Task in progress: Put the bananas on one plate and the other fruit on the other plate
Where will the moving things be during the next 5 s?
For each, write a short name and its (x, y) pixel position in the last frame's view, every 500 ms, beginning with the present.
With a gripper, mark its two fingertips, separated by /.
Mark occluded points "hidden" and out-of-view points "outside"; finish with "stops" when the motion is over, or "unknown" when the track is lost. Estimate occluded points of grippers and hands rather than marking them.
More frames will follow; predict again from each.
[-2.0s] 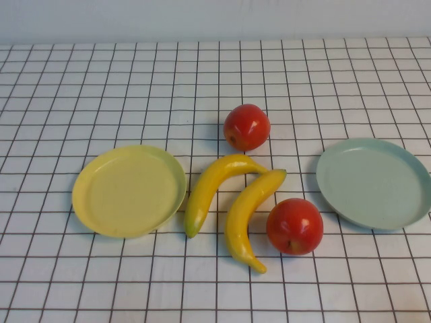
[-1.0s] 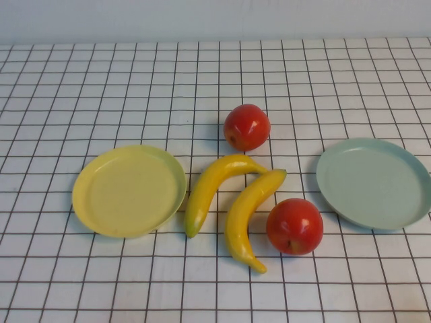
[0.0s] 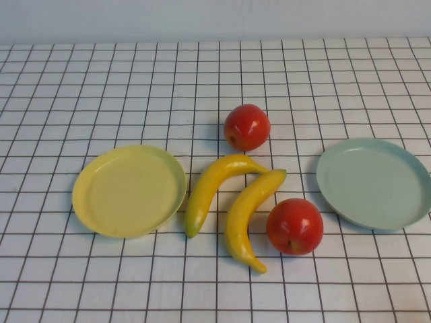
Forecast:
red apple: (294, 226) (294, 226) (294, 226) (294, 226) (295, 227) (286, 223) (230, 196) (174, 170) (128, 152) (127, 169) (149, 182)
robot's left gripper: outside outside (60, 203)/(60, 203) (183, 168)/(218, 198) (287, 186)/(318, 223) (293, 204)/(320, 241) (297, 200)/(322, 231) (214, 113)/(246, 137) (114, 137)/(147, 148) (111, 155)/(147, 169) (113, 104)/(152, 117)

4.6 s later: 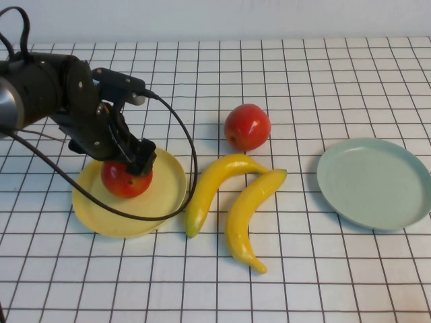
red apple: (127, 173) (155, 184) (144, 201) (138, 200) (137, 194) (133, 186) (127, 199) (121, 208) stops
red apple: (246, 127) (246, 127) (246, 127) (248, 127) (249, 126) (250, 126) (214, 127) (165, 130) (161, 145) (157, 160) (156, 169)
robot's left gripper: (111, 155)/(147, 170) (122, 76)/(162, 89) (227, 84)/(258, 104) (238, 99)/(266, 122) (240, 112)/(268, 132) (242, 115)/(266, 133) (227, 88)/(251, 111) (122, 109)/(150, 123) (131, 131)/(161, 141) (138, 123)/(167, 131) (167, 53)/(168, 53)

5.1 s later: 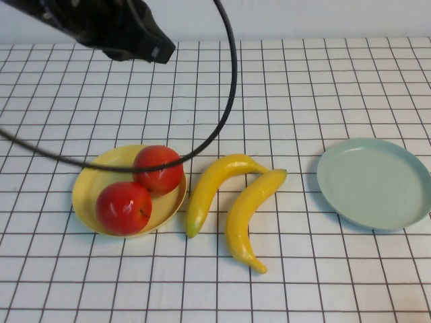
robot's left gripper: (162, 53)/(163, 53) (39, 159)/(39, 159) outside outside outside stops

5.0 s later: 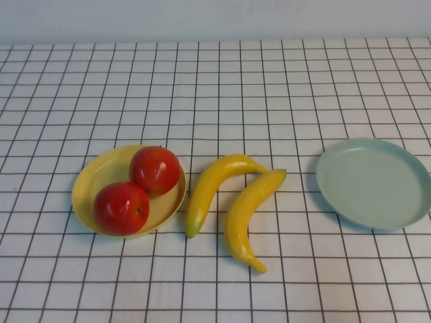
yellow banana: (246, 217) (246, 217) (246, 217) (246, 217) (255, 213) (296, 194) (338, 176) (405, 166) (393, 181) stops
robot's right gripper: outside (414, 230)/(414, 230) (337, 230)/(337, 230) (279, 232)/(289, 228) (232, 238)/(257, 221) (236, 239)/(252, 228) (283, 187)/(300, 174) (396, 202)/(415, 192) (386, 217)/(404, 207) (364, 186)/(386, 178) (258, 191)/(276, 181)

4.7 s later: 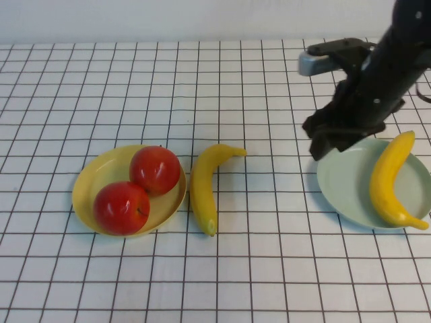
yellow banana: (207, 182) (207, 182) (207, 182) (209, 181) (250, 177) (301, 173) (335, 173) (354, 176) stops
robot's right gripper: (316, 154)/(336, 148) (225, 209)/(246, 197) (200, 210)/(223, 197) (201, 217)/(222, 206) (206, 185)/(222, 175) (302, 206)/(319, 198) (349, 206)/(369, 199) (347, 209)/(366, 203) (347, 177)/(363, 173) (401, 136)/(401, 136) outside

